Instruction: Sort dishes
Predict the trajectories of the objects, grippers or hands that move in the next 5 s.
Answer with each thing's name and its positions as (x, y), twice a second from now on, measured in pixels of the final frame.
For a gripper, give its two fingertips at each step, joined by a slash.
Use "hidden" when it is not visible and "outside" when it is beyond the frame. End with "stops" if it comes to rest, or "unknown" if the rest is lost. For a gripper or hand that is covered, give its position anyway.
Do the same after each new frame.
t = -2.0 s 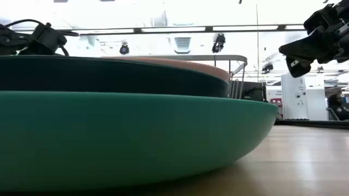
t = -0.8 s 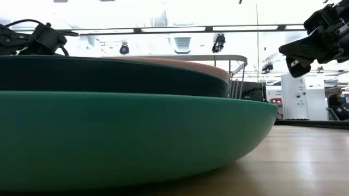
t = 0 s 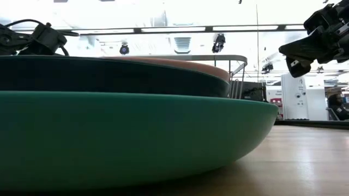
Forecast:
robot's left gripper: (59, 92)/(65, 94) (59, 92)/(65, 94) (59, 92)/(65, 94) (59, 92)/(65, 94) (75, 81)/(81, 82) (87, 49)/(92, 48) outside outside outside outside outside
robot's right gripper: (279, 50)/(279, 50) (279, 50)/(279, 50) (279, 50)/(279, 50) (279, 50)/(279, 50) (279, 50)/(279, 50) (272, 40)/(272, 40) (277, 6)/(277, 6) outside outside outside outside

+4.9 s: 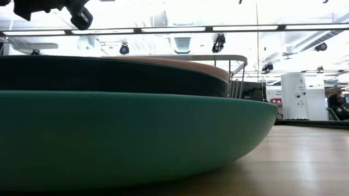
pink plate: (109, 82) (109, 82) (109, 82) (109, 82) (118, 77) (127, 69) (122, 59) (113, 58) (106, 63) (104, 65) (95, 64)
dark teal plate: (98, 90) (98, 90) (98, 90) (98, 90) (106, 86) (114, 83) (114, 84) (108, 86) (101, 89) (98, 90) (91, 93)
robot's left gripper: outside outside (84, 1)/outside (46, 49)/(33, 32) (47, 86)/(43, 71) (64, 86)/(64, 72) (69, 99)/(68, 93) (81, 93)/(82, 91) (84, 72)/(84, 67) (79, 85)/(80, 81) (75, 101)/(75, 101)
robot's right gripper: outside outside outside outside (249, 0)/(249, 0) (250, 1)/(250, 1) (250, 4)/(250, 4) (252, 12)/(252, 12) stops

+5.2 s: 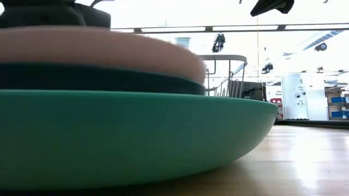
pink plate: (90, 63) (82, 75) (83, 75) (80, 77) (76, 81) (76, 81) (65, 87) stops
dark teal plate: (86, 95) (78, 99) (79, 99) (76, 100) (72, 102) (72, 102) (63, 105) stops
green plate: (119, 137) (110, 136) (110, 136) (110, 136) (110, 136) (110, 136) (107, 136) stops
robot's left gripper: (68, 101)/(70, 103) (79, 79)/(79, 81) (79, 80)/(71, 82) (62, 96)/(56, 101) (65, 79)/(63, 83) (56, 84)/(56, 87) (45, 86)/(46, 93) (55, 73)/(55, 75) (55, 41)/(55, 41) outside outside
robot's right gripper: (252, 15)/(252, 15) (252, 16)/(252, 16) (253, 18)/(253, 18) (254, 23)/(254, 23) (254, 24)/(254, 24) (255, 27)/(255, 27) stops

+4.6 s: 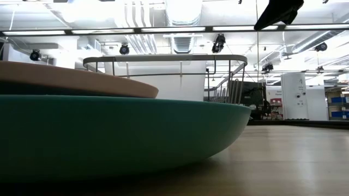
pink plate: (65, 88) (66, 87) (67, 87) (67, 87) (67, 87) (65, 80) (61, 68) (82, 34) hidden hidden hidden
robot's right gripper: (256, 29)/(256, 29) (255, 29)/(255, 29) (255, 29)/(255, 29) (255, 29)/(255, 29) (255, 29)/(255, 29) (255, 29)/(255, 29) (255, 29)/(255, 29) (255, 29)/(255, 29) (255, 29)/(255, 29) (252, 26)/(252, 26) (250, 24)/(250, 24)

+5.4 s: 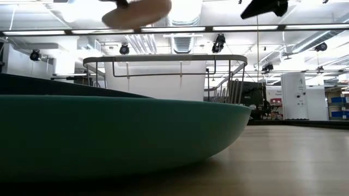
pink plate: (137, 13) (139, 35) (146, 59) (143, 69) hidden hidden hidden hidden hidden hidden hidden
wire dish rack with white caddy: (165, 90) (165, 90) (165, 90) (165, 90) (165, 90) (166, 90) (168, 90) (171, 90) (176, 90) stops
robot's left gripper: outside (132, 44)/(132, 44) (135, 68)/(135, 68) (134, 74)/(134, 74) (132, 80)/(132, 80) (131, 83)/(131, 83) (129, 86)/(129, 86) (130, 85)/(127, 86) (139, 73)/(137, 74) (176, 45)/(175, 45) (184, 62)/(185, 62)
robot's right gripper: (243, 18)/(243, 18) (224, 3)/(224, 3) (227, 24)/(227, 24) (231, 30)/(231, 30) (234, 35)/(234, 35) (234, 35)/(234, 35) (234, 35)/(234, 35) (234, 35)/(234, 35) (234, 35)/(234, 35) (234, 36)/(234, 36) (240, 40)/(240, 40)

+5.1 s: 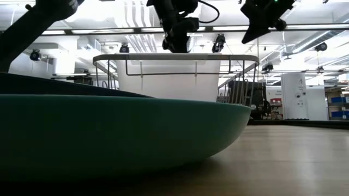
robot's left gripper: (186, 62)/(187, 62) (182, 64)/(184, 63) (177, 65)/(180, 65) (181, 62)/(178, 61) (174, 66)/(174, 65) (182, 62)/(179, 62) (176, 66)/(176, 66) (174, 66)/(177, 65) (176, 68)/(180, 68) (176, 72)/(181, 72) (178, 75)/(185, 75)
robot's right gripper: (243, 42)/(243, 42) (247, 44)/(247, 44) (249, 50)/(249, 50) (249, 51)/(249, 51) (248, 49)/(248, 49) (238, 43)/(238, 43) (240, 45)/(240, 45) (242, 47)/(242, 47) (243, 48)/(243, 48) (254, 46)/(254, 46) (253, 46)/(253, 46)

